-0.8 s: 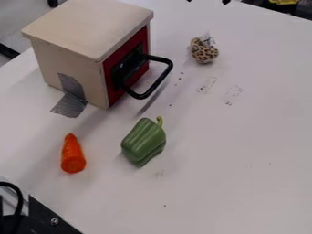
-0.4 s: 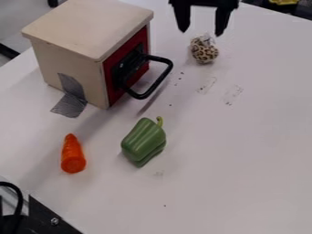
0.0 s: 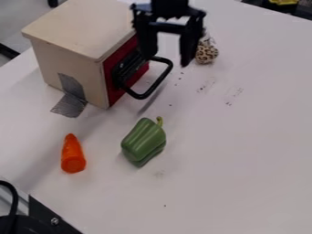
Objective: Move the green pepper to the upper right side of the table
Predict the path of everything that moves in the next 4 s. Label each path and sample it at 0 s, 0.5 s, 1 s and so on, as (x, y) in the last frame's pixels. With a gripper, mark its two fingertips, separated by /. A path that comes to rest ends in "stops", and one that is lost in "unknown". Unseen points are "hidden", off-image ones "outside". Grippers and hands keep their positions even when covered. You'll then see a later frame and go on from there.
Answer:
green bell pepper: (144, 142) (144, 142) (144, 141) (143, 140) (160, 124) (203, 85) (246, 46) (256, 59) (260, 62)
black robot gripper: (148, 60)/(184, 67) (117, 107)/(151, 121) (102, 139)/(133, 156) (109, 146)/(136, 162) (132, 135)/(157, 149) (177, 96)/(205, 107) (223, 58)/(252, 66) (235, 69)/(262, 77) (241, 62)/(273, 70)

